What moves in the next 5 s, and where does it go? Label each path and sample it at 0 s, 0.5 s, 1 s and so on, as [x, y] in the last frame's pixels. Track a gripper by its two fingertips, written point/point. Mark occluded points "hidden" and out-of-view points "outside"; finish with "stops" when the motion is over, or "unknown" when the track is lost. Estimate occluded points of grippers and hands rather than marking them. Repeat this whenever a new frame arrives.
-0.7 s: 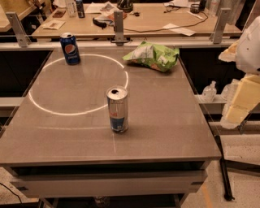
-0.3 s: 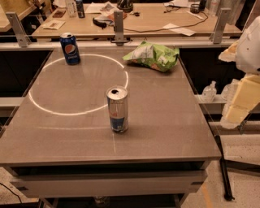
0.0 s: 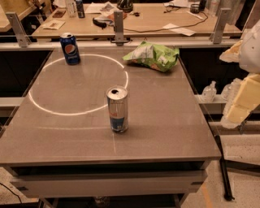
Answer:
white robot gripper with yellow fingers: [226, 124]/[221, 58] [230, 124]/[232, 62] [218, 125]/[225, 64] [200, 126]/[211, 66] [182, 128]/[196, 68] [163, 136]/[183, 79] [145, 143]/[171, 91] [131, 147]/[160, 98] [126, 145]/[152, 99] [122, 141]/[145, 96] [114, 131]/[133, 93]

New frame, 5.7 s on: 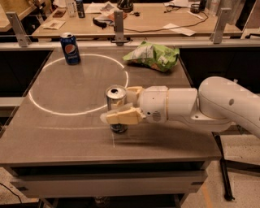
silver and blue Red Bull can: [117, 109] [115, 107] [114, 106] [113, 106] [112, 104] [104, 101] [96, 103] [90, 107] [90, 110] [91, 111] [93, 113]
white robot gripper with yellow fingers: [103, 118]/[114, 91] [101, 112]/[109, 92] [100, 110]/[108, 92] [100, 109]/[107, 92] [98, 107]/[105, 91] [90, 105]/[97, 88] [82, 108]/[89, 90] [77, 113]/[82, 94] [76, 115]/[81, 97] [78, 119]/[83, 98] [80, 124]/[85, 100]

